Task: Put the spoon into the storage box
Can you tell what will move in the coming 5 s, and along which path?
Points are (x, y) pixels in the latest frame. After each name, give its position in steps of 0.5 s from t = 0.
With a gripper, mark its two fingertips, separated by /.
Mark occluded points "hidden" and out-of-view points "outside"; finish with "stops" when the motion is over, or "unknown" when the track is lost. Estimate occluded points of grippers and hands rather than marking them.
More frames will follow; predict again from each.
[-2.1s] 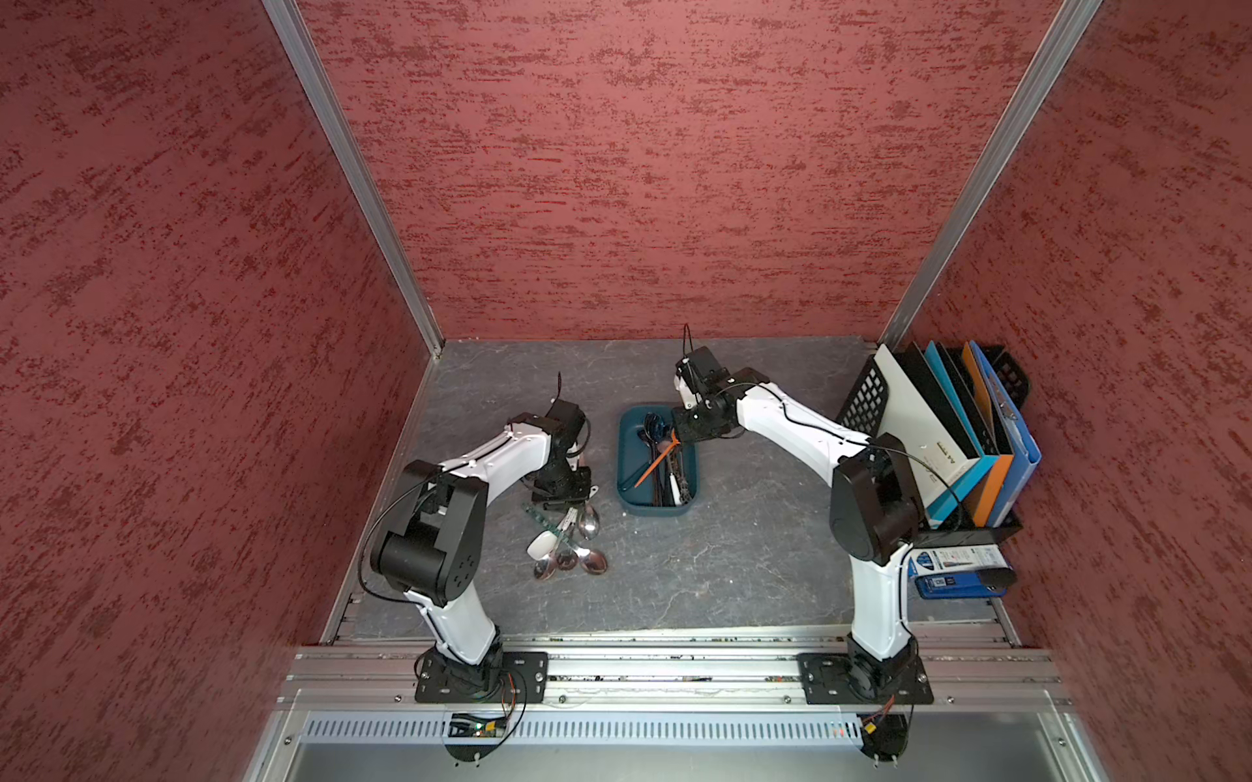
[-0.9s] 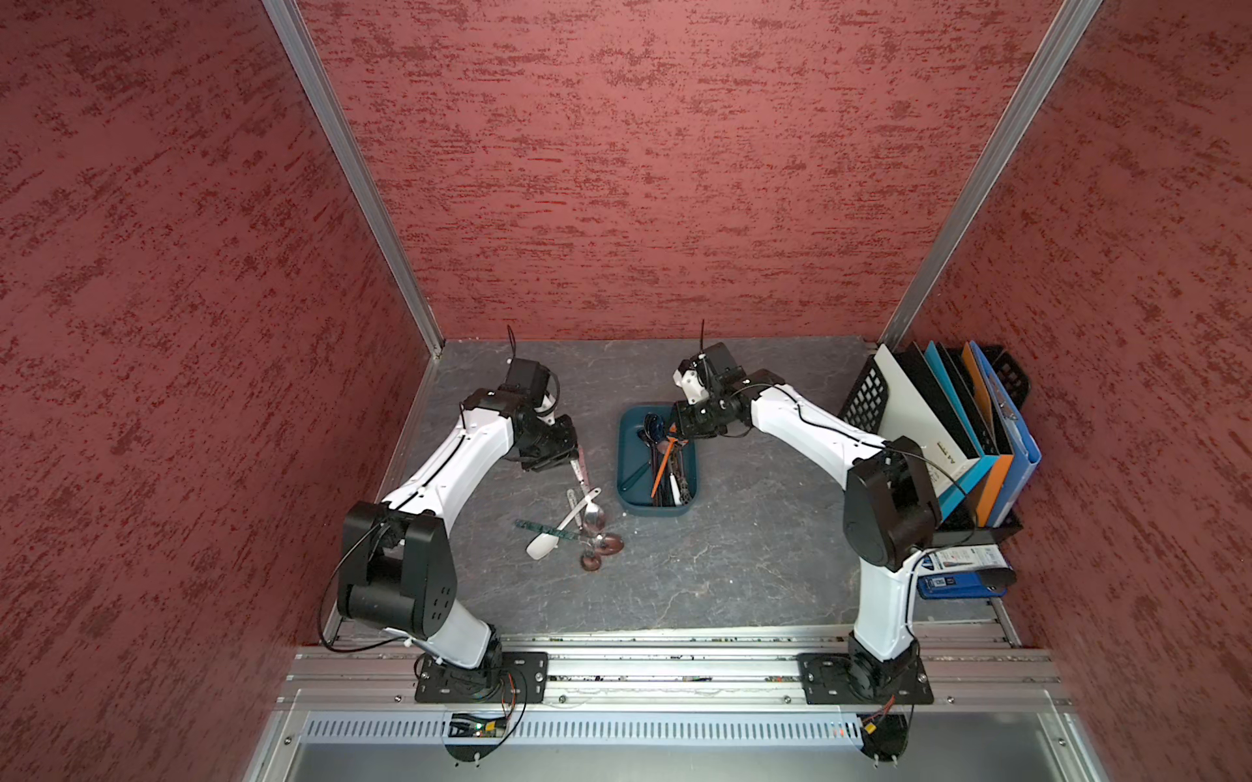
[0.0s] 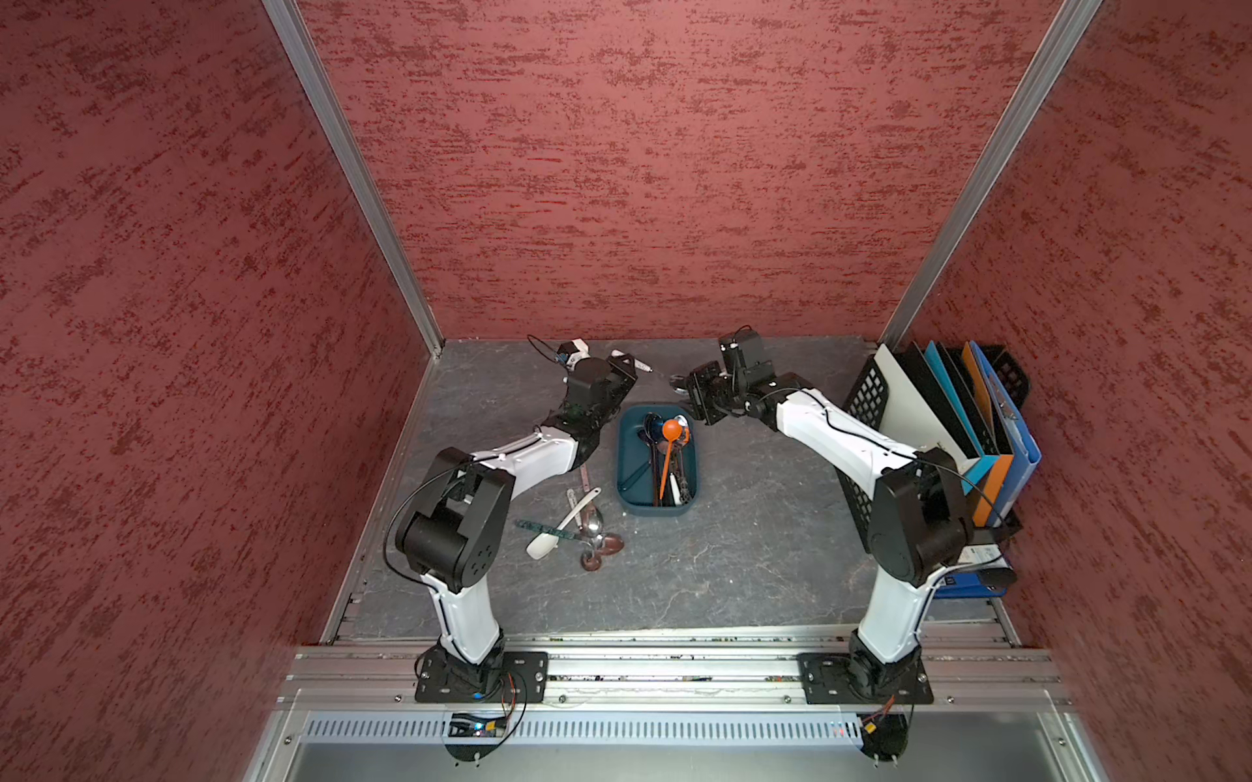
metal spoon with white handle: (622, 358) (629, 356) (636, 356) (659, 369) (675, 390) (667, 441) (665, 467) stops
robot's left gripper: (627, 361)/(630, 357) (634, 359)/(636, 355) (640, 355)/(641, 352) (645, 373)/(659, 355) (593, 408)/(627, 390) (560, 458)/(602, 450) (560, 496)/(602, 498) (536, 523)/(577, 508) (528, 527)/(551, 502) (527, 527)/(544, 505) (528, 538)/(539, 525)
robot's right gripper: (672, 386)/(677, 403) (669, 359)/(671, 378) (661, 350)/(661, 359) (663, 357)/(663, 360) (680, 374)/(681, 376) (658, 447)/(661, 448) (665, 465)/(667, 465) (660, 461)/(673, 460) (659, 445)/(674, 444) (658, 439)/(672, 438) (657, 435)/(671, 433)

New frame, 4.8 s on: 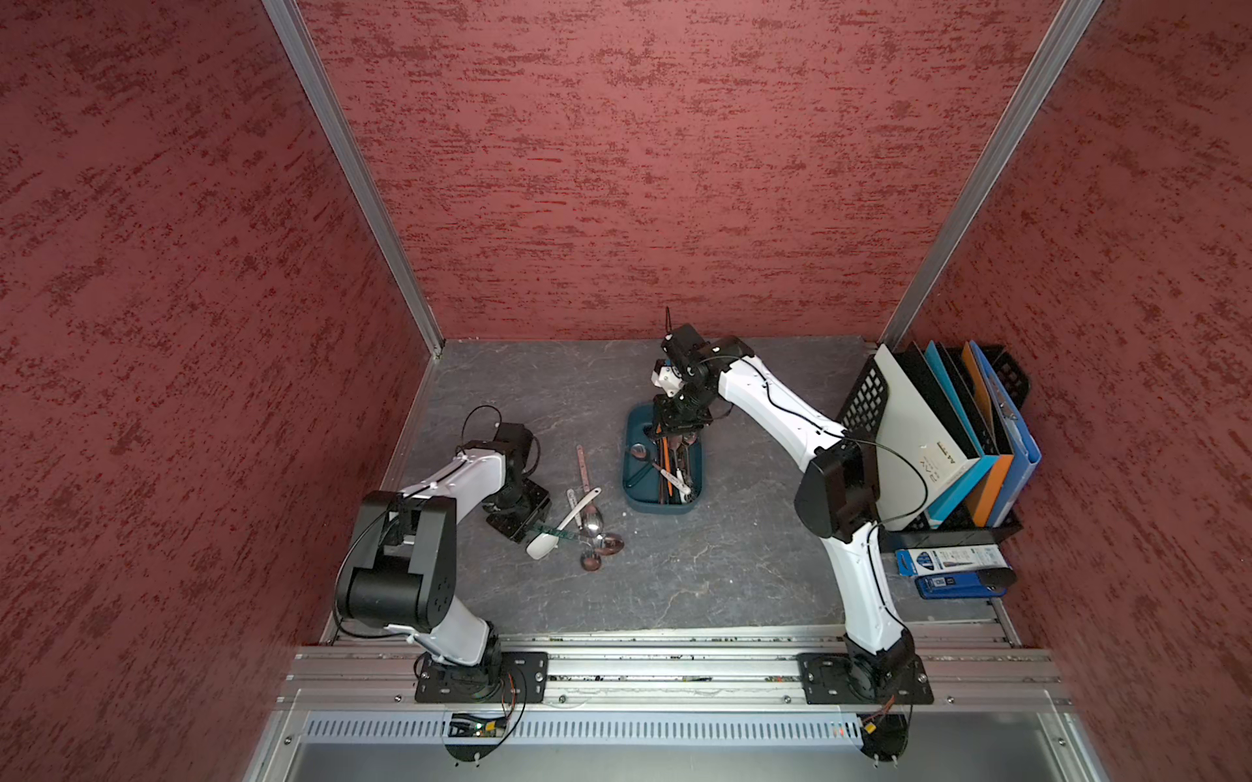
metal spoon with green handle: (569, 534) (566, 546) (570, 510) (605, 433) (640, 396) (644, 381) (646, 374) (649, 379) (656, 409) (663, 442) (662, 455)
robot's left gripper: (527, 540)/(542, 521) (533, 531)/(537, 526) (531, 501)/(534, 495) (561, 430)/(562, 424) (601, 394)/(601, 389) (609, 385)/(608, 379) (611, 384)/(609, 378) (614, 422)/(616, 378) (545, 438)/(572, 402) (553, 470)/(593, 459) (566, 494)/(596, 493)
robot's right gripper: (656, 434)/(671, 433) (657, 436)/(671, 434) (650, 436)/(664, 437) (684, 391)/(694, 403) (651, 365)/(658, 381) (648, 374)/(656, 388) (646, 365)/(648, 369) (659, 366)/(661, 369) (668, 376)/(671, 379) (666, 445)/(668, 447) (661, 453)/(664, 454)

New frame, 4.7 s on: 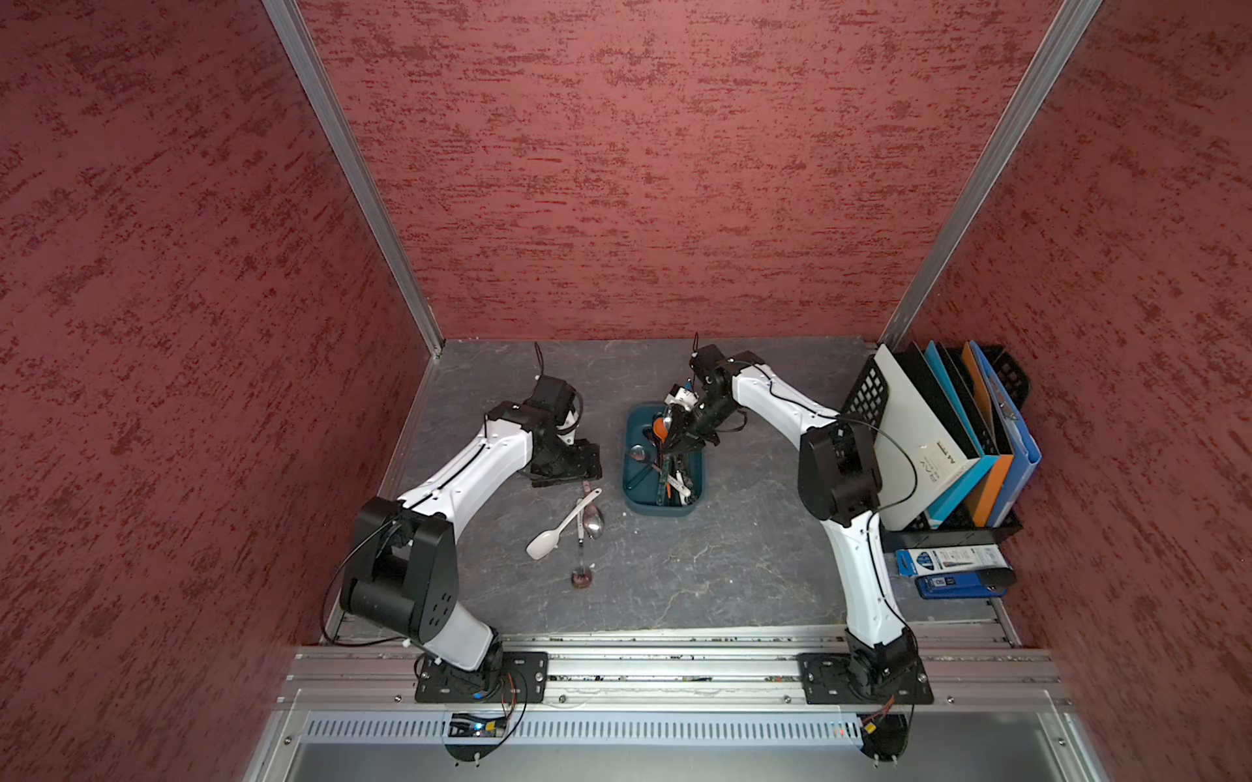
white plastic spoon: (561, 524) (561, 524) (561, 524) (561, 524) (563, 523) (564, 521) (573, 509) (612, 456) (636, 423) (637, 421) (647, 430)
robot's left gripper: (562, 480)/(600, 475) (564, 498)/(593, 496) (557, 516)/(583, 514) (555, 524)/(575, 524) (556, 523)/(575, 524) (567, 525)/(572, 525) (566, 508)/(571, 507) (614, 437)/(617, 436) (644, 423)/(645, 421) (636, 432)/(655, 417) (601, 424)/(635, 435)
robot's right gripper: (663, 453)/(666, 454) (662, 458)/(665, 459) (663, 456)/(676, 459) (664, 450)/(678, 453) (665, 450)/(678, 452) (666, 447)/(679, 449) (662, 434)/(674, 437) (636, 405)/(647, 411) (624, 400)/(633, 405) (626, 400)/(629, 402) (635, 414)/(637, 416)

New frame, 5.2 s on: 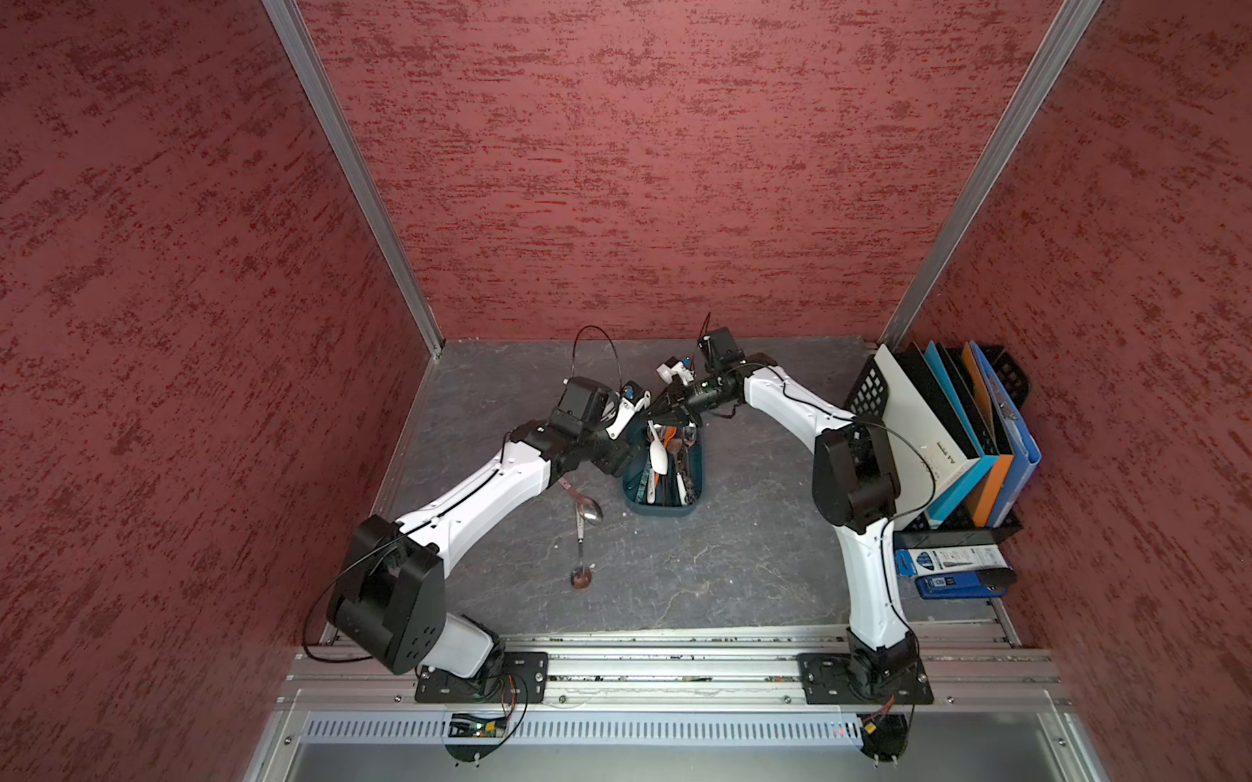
white plastic spoon: (653, 436) (661, 452) hidden hidden hidden (657, 463) stops
robot's left gripper: (607, 426)/(635, 450) (646, 436)/(658, 477) (671, 441)/(675, 471) (684, 459)/(685, 468) (685, 459)/(686, 464) (685, 456)/(686, 462) (670, 440)/(673, 443) (668, 444)/(671, 446) (654, 454)/(669, 455) (625, 439)/(651, 448) (557, 461)/(590, 463)
robot's right gripper: (641, 419)/(643, 421) (645, 436)/(647, 439) (646, 448)/(648, 451) (645, 449)/(648, 452) (641, 439)/(651, 451) (677, 384)/(690, 395) (702, 380)/(717, 389) (708, 397)/(724, 404) stops

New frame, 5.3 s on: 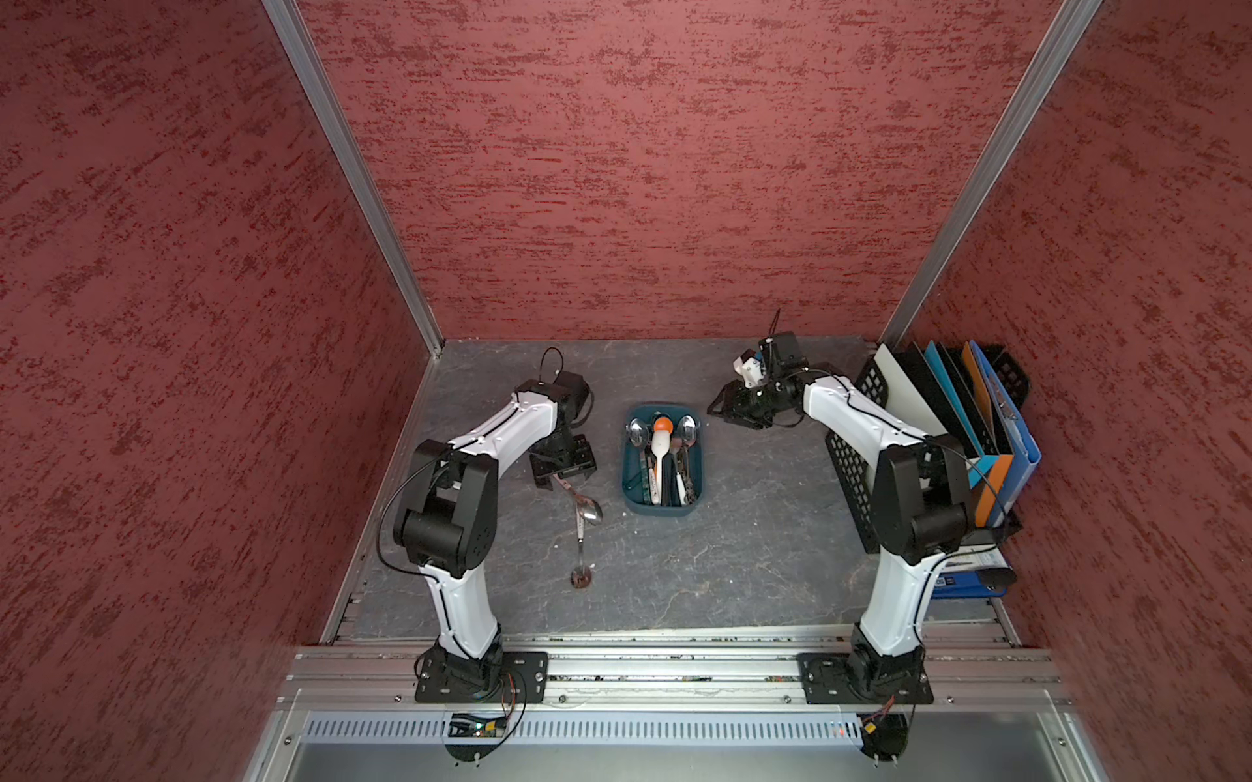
metal spoon with pink handle: (571, 489) (571, 489) (575, 475) (579, 461) (583, 448) (616, 442) (638, 455) (646, 466) (648, 476) stops
robot's left gripper: (552, 487)/(585, 477) (547, 494)/(571, 478) (558, 485)/(565, 480) (559, 474)/(564, 471) (577, 437)/(581, 433) (618, 436)/(621, 433) (644, 448)/(647, 445) (652, 460)/(655, 457) stops
robot's right gripper: (709, 411)/(726, 418) (709, 414)/(726, 421) (710, 412)/(725, 418) (709, 411)/(725, 417) (697, 418)/(709, 414) (681, 433)/(688, 418) (666, 441)/(669, 422) (665, 446)/(666, 427) (657, 450)/(658, 431) (651, 456)/(651, 437) (647, 459)/(647, 440)

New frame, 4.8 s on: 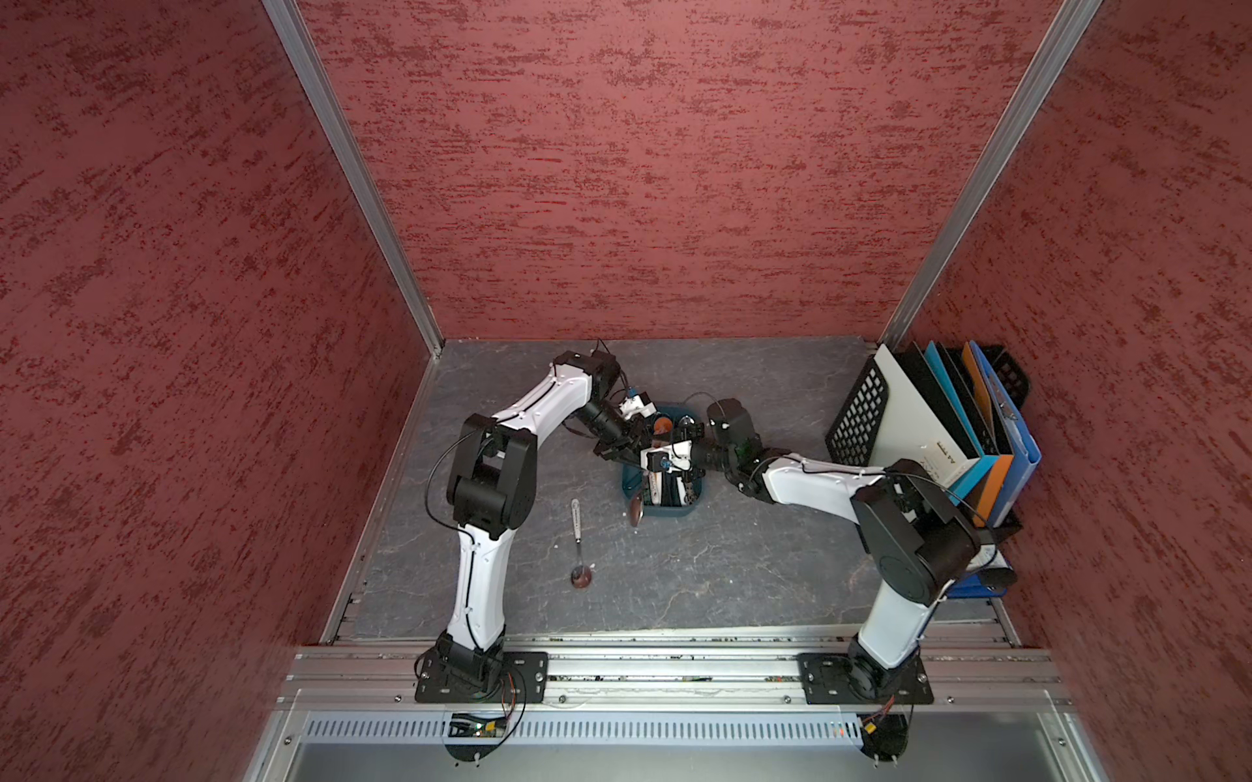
metal spoon with pink handle: (642, 479) (638, 475) (626, 454) stops
robot's right gripper: (649, 458)/(649, 439) (645, 462)/(644, 443) (650, 465)/(650, 446) (648, 454)/(647, 435) (647, 451)/(646, 432) (647, 449)/(647, 429) (652, 460)/(652, 441) (668, 485)/(679, 441) (664, 481)/(680, 438) (663, 478)/(668, 433) (655, 465)/(655, 455)

